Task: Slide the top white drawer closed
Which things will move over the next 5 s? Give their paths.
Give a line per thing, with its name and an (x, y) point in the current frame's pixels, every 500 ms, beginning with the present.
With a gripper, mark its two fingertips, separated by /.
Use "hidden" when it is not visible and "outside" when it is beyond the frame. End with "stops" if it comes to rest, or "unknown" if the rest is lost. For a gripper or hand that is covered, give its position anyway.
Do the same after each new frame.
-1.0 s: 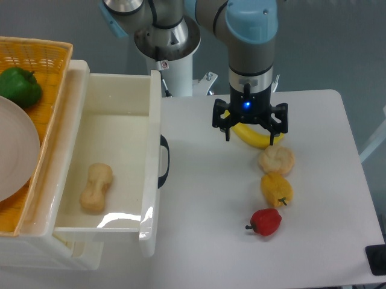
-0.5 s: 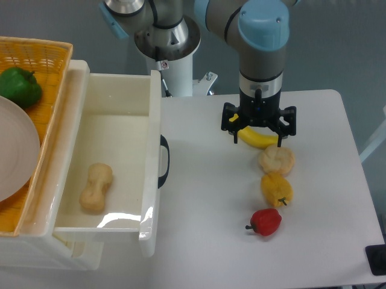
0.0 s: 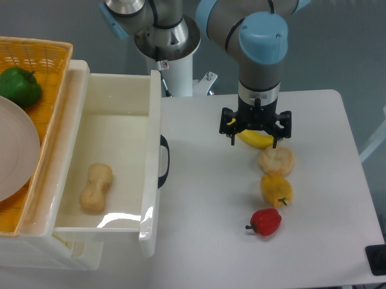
gripper: (272, 145)/(233, 142) (265, 149)/(228, 146) (243, 166)/(209, 164) (237, 170)/(203, 169) (231, 175)/(199, 173) (221, 179)/(188, 177) (213, 183)/(181, 180) (209, 184)/(176, 180) (206, 183)/(174, 179) (206, 183)/(173, 179) (203, 184)/(170, 179)

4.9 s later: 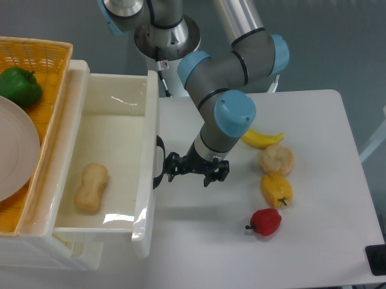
white drawer with black handle: (106, 158) (101, 158) (92, 159) (79, 159) (67, 159) (59, 159) (52, 159) (48, 159) stops
oblong tan bread roll: (91, 188) (86, 188) (76, 188) hidden hidden hidden hidden hidden hidden hidden hidden
gripper: (203, 184)/(170, 179) (200, 184)/(166, 178) (191, 185)/(157, 180) (181, 186)/(147, 180) (168, 185)/(133, 180) (161, 184)/(126, 178) (154, 185)/(119, 178) (150, 185)/(115, 178) (150, 185)/(115, 177) (170, 189)/(134, 182) (219, 186)/(183, 178)

